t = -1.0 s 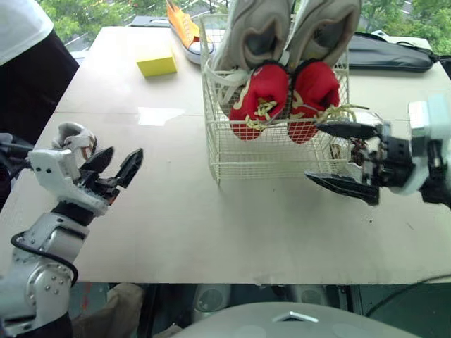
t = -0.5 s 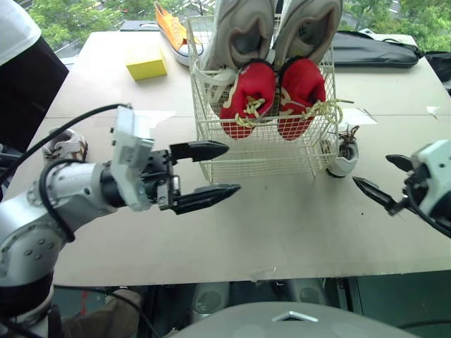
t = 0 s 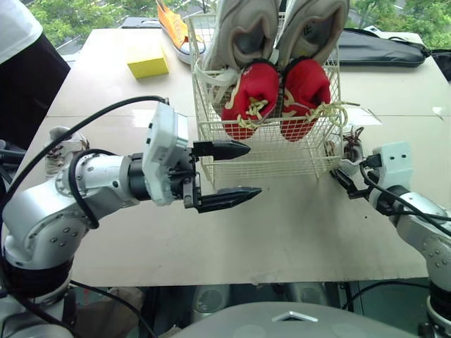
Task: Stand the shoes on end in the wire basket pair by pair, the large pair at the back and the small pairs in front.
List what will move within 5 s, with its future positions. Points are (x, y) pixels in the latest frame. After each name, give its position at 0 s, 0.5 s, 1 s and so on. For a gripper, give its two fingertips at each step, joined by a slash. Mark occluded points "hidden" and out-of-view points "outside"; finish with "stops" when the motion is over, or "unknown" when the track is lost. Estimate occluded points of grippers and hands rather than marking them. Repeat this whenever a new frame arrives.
small white sneaker with dark laces: (346, 147) (346, 145) (445, 99) (376, 142) (322, 169) (291, 167) (277, 122) (275, 63) (277, 67) (278, 75) (295, 93)
left gripper: (251, 149)/(262, 189) (251, 146)/(263, 187) (278, 98)/(294, 130) (273, 101)/(279, 125) (271, 125)/(276, 144) (265, 144)/(276, 160) (258, 110)/(273, 121) (253, 55)/(271, 61) (253, 64)/(272, 74) (252, 78)/(269, 96) (249, 106)/(263, 130)
right gripper: (358, 159)/(330, 170) (350, 156)/(338, 162) outside (361, 143)/(368, 181) (339, 142)/(352, 177) (315, 132)/(336, 177) (305, 101)/(314, 140) (304, 67)/(294, 88) (305, 70)/(298, 79) (309, 79)/(302, 88) (318, 95)/(313, 105)

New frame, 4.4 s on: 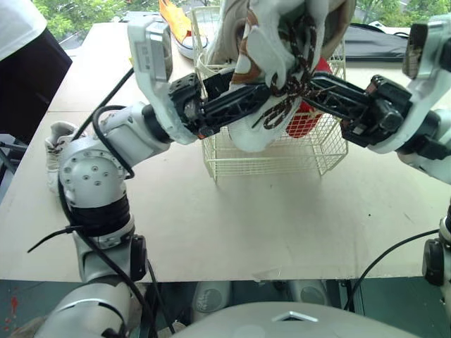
small white sneaker with dark laces: (275, 71) (292, 89) (308, 107) (317, 124) (317, 132) (320, 128) (323, 130) (326, 130) stops
small white sneaker with light laces: (67, 158) (67, 158) (68, 158) (69, 158) (71, 158) (70, 158) (71, 158) (74, 156) (72, 158) (76, 161) (115, 116)
left gripper: (252, 72)/(271, 89) (249, 101)/(264, 123) (246, 129)/(258, 157) (244, 151)/(253, 181) (230, 152)/(241, 180) (145, 141)/(164, 152) (61, 170)/(85, 167) (42, 182)/(64, 177) (42, 159)/(53, 157) (58, 159)/(63, 161) (106, 126)/(111, 129)
right gripper: (307, 75)/(300, 85) (316, 92)/(311, 101) (326, 108)/(322, 118) (330, 128)/(328, 136) (349, 135)/(339, 151) (356, 135)/(342, 178) (315, 142)/(313, 197) (299, 139)/(297, 194) (297, 139)/(296, 193) (301, 139)/(297, 194) (307, 139)/(301, 192)

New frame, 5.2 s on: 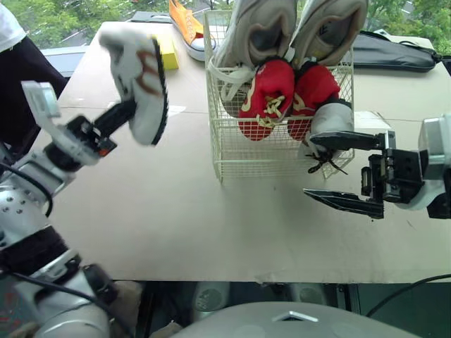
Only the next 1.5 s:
small white sneaker with light laces: (140, 84) (186, 98) (232, 112) (269, 123)
left gripper: (131, 99)/(137, 104) (171, 108)/(176, 115) (210, 116)/(215, 127) (242, 123)/(247, 136)
right gripper: (309, 139)/(303, 190) (320, 145)/(312, 194) (332, 151)/(321, 198) (342, 156)/(328, 201)

